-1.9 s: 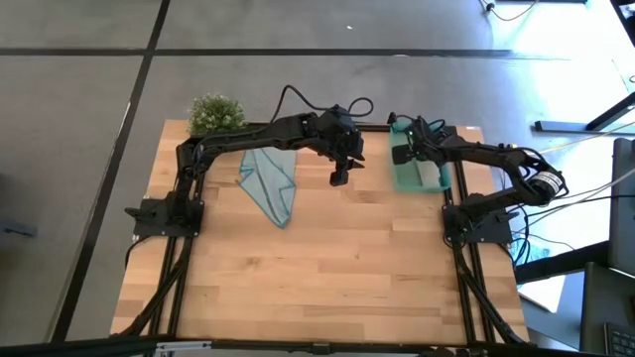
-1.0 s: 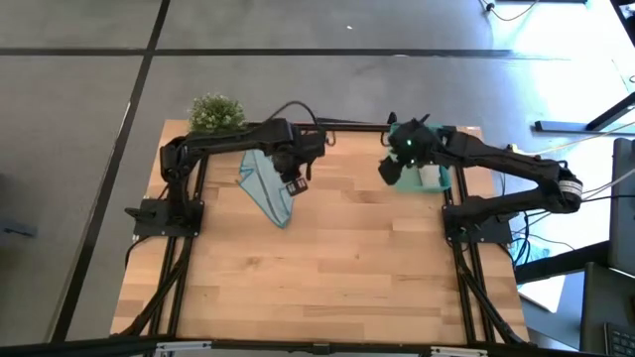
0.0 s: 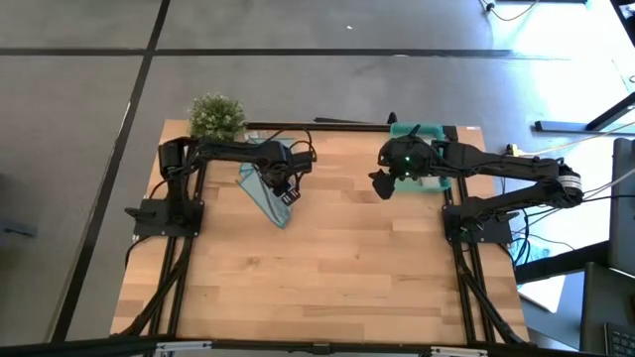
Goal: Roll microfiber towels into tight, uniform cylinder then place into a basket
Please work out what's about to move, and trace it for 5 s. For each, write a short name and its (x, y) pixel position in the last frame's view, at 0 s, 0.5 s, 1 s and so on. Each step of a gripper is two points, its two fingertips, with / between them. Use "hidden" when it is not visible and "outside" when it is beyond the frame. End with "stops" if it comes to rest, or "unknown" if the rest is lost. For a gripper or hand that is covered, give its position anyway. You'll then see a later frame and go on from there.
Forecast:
light blue microfiber towel: (270, 177) (270, 177) (270, 177) (271, 177) (271, 178) (271, 179) (269, 183) (268, 187) stops
robot's left gripper: (274, 187)/(278, 191) (240, 179)/(243, 184) (236, 181)/(240, 185) (241, 184)/(243, 188) (240, 188)/(240, 189) (235, 198)/(235, 198) (235, 209)/(235, 209) (231, 224)/(231, 224) stops
robot's right gripper: (369, 176)/(377, 164) (368, 175)/(377, 164) (364, 171)/(373, 161) (363, 170)/(373, 161) (363, 170)/(373, 161) (360, 168)/(368, 157) (325, 193)/(328, 179) (294, 204)/(295, 191) (281, 206)/(282, 192) (282, 202)/(283, 190) (285, 199)/(285, 196)

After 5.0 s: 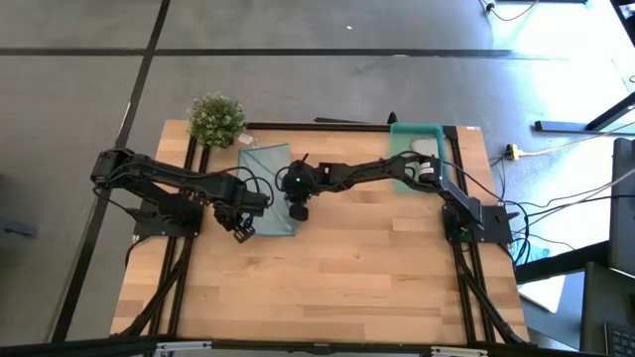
light blue microfiber towel: (266, 190) (266, 190) (266, 190) (266, 190) (266, 190) (266, 190) (266, 190) (266, 190) (267, 190) (269, 188) (281, 177)
robot's left gripper: (231, 226)/(231, 226) (232, 225)/(232, 225) (232, 225)/(232, 225) (233, 225)/(233, 225) (235, 225)/(235, 225) (235, 225)/(235, 225) (235, 225)/(235, 225) (236, 225)/(236, 225) (236, 225)/(236, 225) (236, 224)/(236, 224) (237, 197)/(237, 197)
robot's right gripper: (285, 199)/(285, 196) (281, 197)/(282, 196) (280, 201)/(281, 195) (284, 201)/(285, 193) (284, 199)/(284, 194) (283, 198)/(283, 196) (281, 200)/(282, 193) (283, 202)/(283, 195) (284, 199)/(284, 199) (290, 181)/(290, 181) (311, 147)/(311, 147)

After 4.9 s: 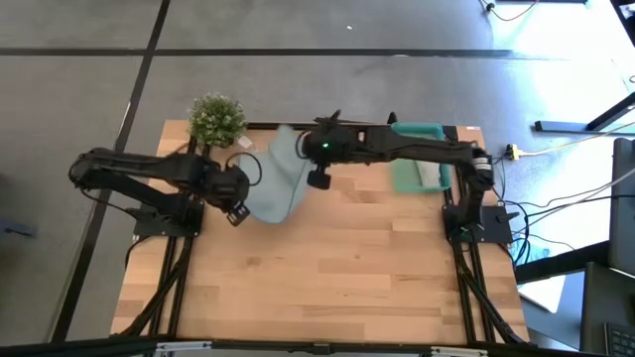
light blue microfiber towel: (277, 179) (299, 168) (304, 143) (302, 154) (304, 184) (305, 197) (305, 193) (306, 190) stops
robot's left gripper: (236, 205)/(236, 205) (236, 151)/(236, 151) (235, 111)/(235, 111) (241, 143)/(241, 143) (235, 200)/(235, 200) (242, 224)/(242, 224) (240, 199)/(240, 199) (245, 185)/(245, 185) (245, 173)/(245, 173) (246, 172)/(246, 172) (244, 165)/(248, 166)
robot's right gripper: (306, 154)/(306, 154) (334, 119)/(334, 119) (355, 98)/(355, 98) (360, 137)/(360, 137) (358, 192)/(358, 192) (358, 217)/(358, 217) (354, 188)/(354, 188) (353, 172)/(353, 172) (353, 161)/(353, 161) (352, 160)/(352, 160) (346, 161)/(350, 154)

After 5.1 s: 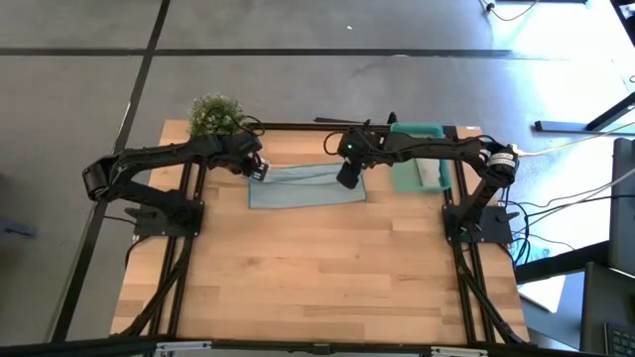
robot's left gripper: (247, 167)/(252, 168) (272, 187)/(275, 190) (282, 186)/(285, 189) (278, 167)/(281, 171) (298, 164)/(300, 168) (317, 182)/(317, 186) (314, 160)/(316, 164) (278, 182)/(280, 186) (266, 200)/(268, 204) (279, 220)/(280, 224) (259, 209)/(261, 213)
robot's right gripper: (344, 166)/(349, 158) (337, 195)/(341, 187) (341, 199)/(345, 191) (343, 198)/(347, 191) (343, 198)/(347, 191) (343, 198)/(347, 191) (343, 198)/(347, 191) (343, 198)/(347, 190) (344, 192)/(348, 184) (343, 179)/(348, 171) (340, 198)/(343, 189)

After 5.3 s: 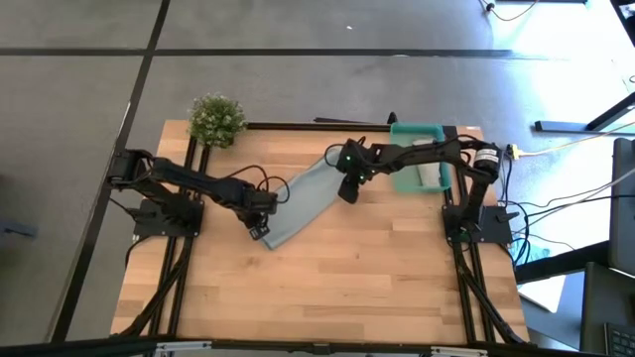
light blue microfiber towel: (304, 198) (308, 205) (308, 204) (308, 203) (308, 201) (307, 202) (307, 202) (307, 197) (307, 189) (308, 178) (310, 168)
robot's left gripper: (253, 218)/(256, 222) (267, 237)/(269, 241) (265, 224)/(267, 228) (260, 231)/(262, 235) (275, 241)/(277, 245) (277, 229)/(279, 234) stops
robot's right gripper: (341, 187)/(345, 179) (336, 177)/(340, 169) (328, 193)/(329, 185) (324, 207)/(325, 198) (323, 195)/(324, 185) (329, 243)/(323, 233) (327, 258)/(321, 248) (324, 253)/(321, 247) (318, 231)/(317, 231) (315, 188)/(315, 187) (324, 159)/(324, 159)

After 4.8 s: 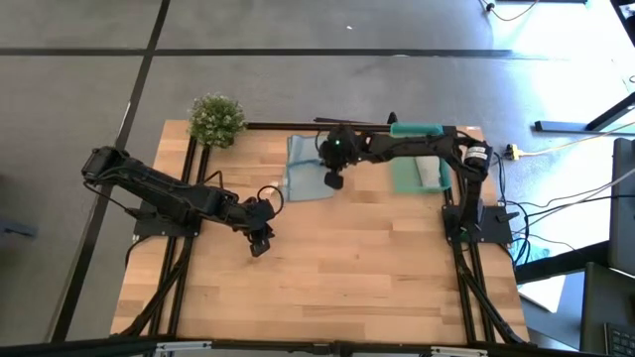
light blue microfiber towel: (310, 170) (311, 167) (311, 167) (310, 167) (310, 168) (310, 190) (309, 197) (307, 195) stops
robot's left gripper: (273, 231)/(274, 236) (273, 231)/(274, 235) (273, 231)/(274, 235) (273, 231)/(275, 235) (274, 229)/(275, 233) (274, 228)/(276, 232) (274, 228)/(276, 232) (274, 228)/(276, 232) (274, 228)/(276, 233) (277, 220)/(278, 225) (285, 217)/(287, 222)
robot's right gripper: (320, 164)/(320, 164) (323, 162)/(323, 161) (322, 164)/(323, 159) (312, 171)/(313, 162) (328, 199)/(328, 190) (331, 229)/(329, 220) (330, 228)/(330, 226) (323, 231)/(323, 230) (321, 212)/(321, 212) (319, 207)/(320, 207) (319, 207)/(319, 206)

